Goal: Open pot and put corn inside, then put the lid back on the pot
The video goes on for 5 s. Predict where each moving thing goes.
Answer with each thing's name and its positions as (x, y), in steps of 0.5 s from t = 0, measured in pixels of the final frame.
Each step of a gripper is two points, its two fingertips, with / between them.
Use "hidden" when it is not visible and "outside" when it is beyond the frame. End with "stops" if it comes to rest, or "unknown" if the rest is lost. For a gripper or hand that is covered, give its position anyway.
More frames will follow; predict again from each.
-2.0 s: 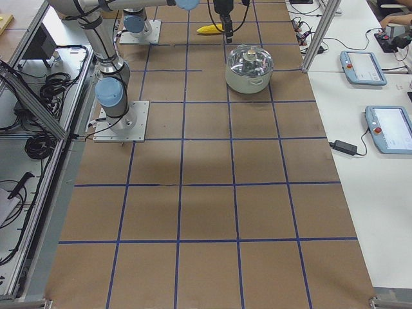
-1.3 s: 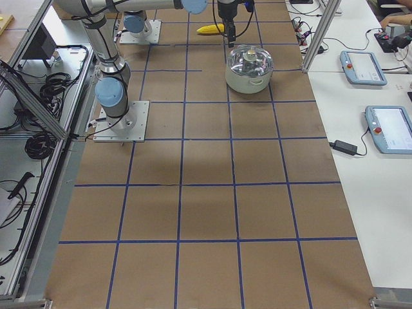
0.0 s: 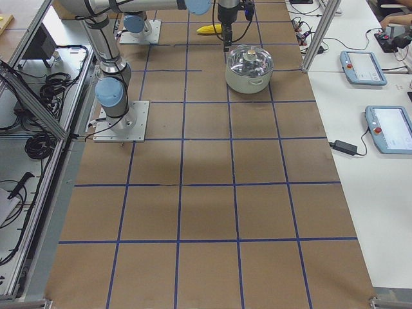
robot's left gripper: outside outside outside/(223, 0) (218, 8)/(219, 15) (215, 14)/(215, 21) (214, 15)/(214, 22) (215, 20)/(216, 27) (215, 22)/(217, 28) (216, 24)/(218, 30) (217, 26)/(219, 32) (218, 28)/(219, 31)
robot's right gripper: (225, 39)/(227, 52) (236, 44)/(237, 57) (245, 45)/(247, 57) (251, 43)/(253, 54) (253, 45)/(254, 56) (252, 48)/(254, 58) (251, 50)/(253, 60) (250, 52)/(252, 60) (251, 53)/(252, 59) (251, 52)/(253, 58) (256, 48)/(258, 54)

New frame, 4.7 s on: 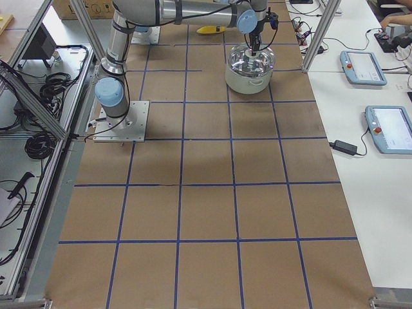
glass pot lid: (251, 59) (251, 62) (250, 65) (249, 67) (248, 68) (247, 68) (248, 68) (248, 67) (249, 65) (250, 62) (251, 59)
yellow corn cob: (211, 29) hidden hidden hidden hidden (234, 24) (239, 37) (242, 44) (245, 52) (248, 61) (252, 70)
robot's left gripper: (217, 27)/(219, 32) (219, 26)/(220, 28) (219, 14)/(220, 16) (228, 6)/(229, 8) (235, 13)/(237, 14) (241, 24)/(243, 26) (246, 35)/(248, 36) (246, 42)/(249, 43) (244, 43)/(251, 46) (244, 33)/(253, 39) (239, 4)/(241, 11)
robot's right gripper: (252, 49)/(254, 55) (257, 50)/(260, 57) (253, 56)/(255, 63) (249, 57)/(251, 65) (249, 58)/(250, 66) (249, 58)/(251, 66) (249, 56)/(251, 64) (249, 56)/(251, 64) (249, 56)/(251, 64) (250, 55)/(251, 63) (252, 50)/(253, 57)

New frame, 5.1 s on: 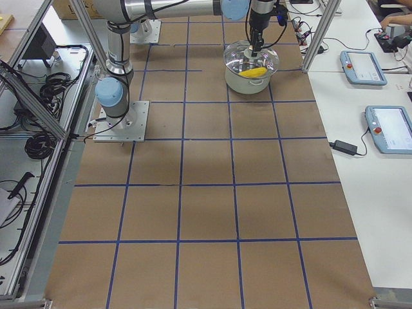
robot's left gripper: outside/(237, 5) outside outside outside outside stops

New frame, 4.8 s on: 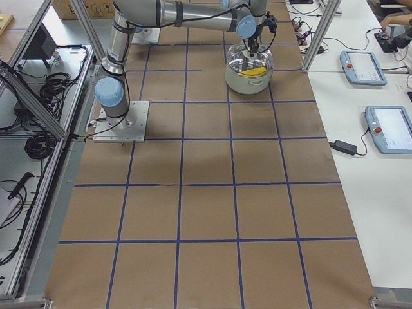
robot's right gripper: (250, 49)/(252, 56) (251, 50)/(253, 57) (252, 50)/(253, 57) (252, 50)/(253, 57) (251, 50)/(253, 57) (251, 48)/(254, 58) (261, 45)/(264, 58) (255, 43)/(259, 57) (236, 36)/(239, 51) (215, 38)/(216, 52) (210, 39)/(212, 54)

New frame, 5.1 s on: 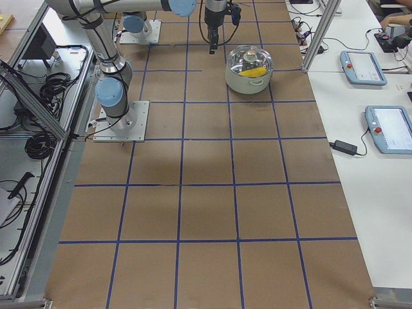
robot's right gripper: (211, 40)/(212, 54) (215, 45)/(217, 59) (217, 48)/(219, 61) stops

